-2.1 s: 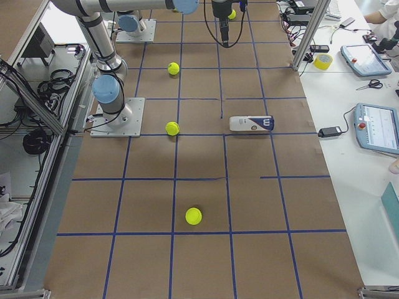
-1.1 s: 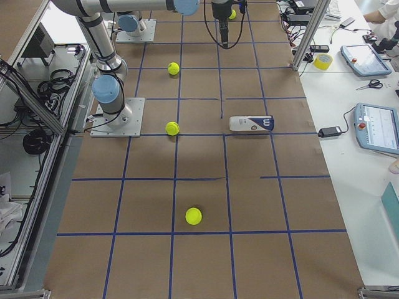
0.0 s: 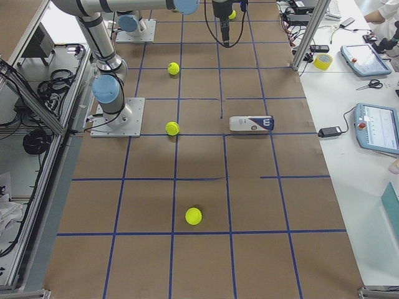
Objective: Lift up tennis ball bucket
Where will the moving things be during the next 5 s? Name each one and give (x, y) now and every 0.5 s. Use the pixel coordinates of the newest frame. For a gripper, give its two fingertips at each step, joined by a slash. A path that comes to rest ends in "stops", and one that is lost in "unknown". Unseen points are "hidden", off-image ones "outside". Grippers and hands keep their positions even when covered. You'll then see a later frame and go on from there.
white and blue tennis ball can: (251, 123) (251, 123) (251, 123) (251, 123) (251, 123) (251, 123) (252, 120) (253, 113) (253, 101) (248, 81) (243, 60)
left gripper: (226, 47)/(226, 39) (237, 72)/(236, 63) (247, 96)/(247, 88) (253, 119)/(252, 109) (254, 127)/(253, 117) (253, 130)/(252, 120) (253, 128)/(252, 117) (254, 121)/(253, 110) (254, 109)/(251, 99) (252, 85)/(244, 79) (249, 61)/(237, 58)

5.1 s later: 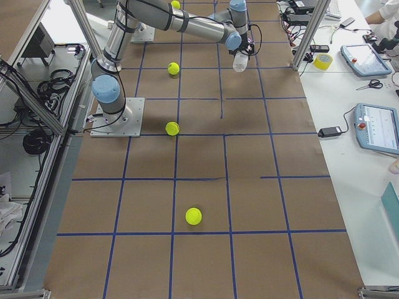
white and blue tennis ball can: (242, 57) (239, 53) (236, 49) stops
left gripper: (249, 57)/(236, 55) (245, 53)/(233, 52) (242, 49)/(229, 50) (243, 43)/(229, 45) (246, 37)/(230, 39) (250, 34)/(233, 36) (253, 35)/(235, 33) (246, 36)/(231, 30) (236, 39)/(228, 33) (226, 43)/(224, 36) (223, 45)/(223, 37)

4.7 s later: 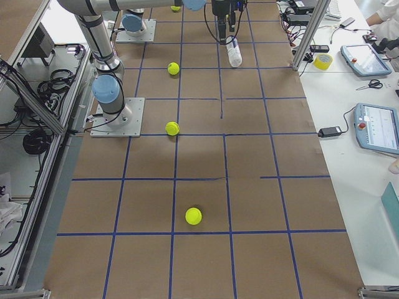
white and blue tennis ball can: (234, 51) (234, 51) (234, 50) (237, 42) (241, 34) (241, 30) (241, 27) (241, 31) (240, 35) stops
right gripper: (232, 32)/(231, 26) (233, 39)/(232, 33) (235, 45)/(233, 39) (240, 36)/(238, 29) (244, 26)/(243, 20) (244, 25)/(243, 18) (244, 25)/(243, 17) (244, 28)/(242, 21) (243, 31)/(242, 24) (243, 29)/(242, 22) (243, 22)/(242, 15)

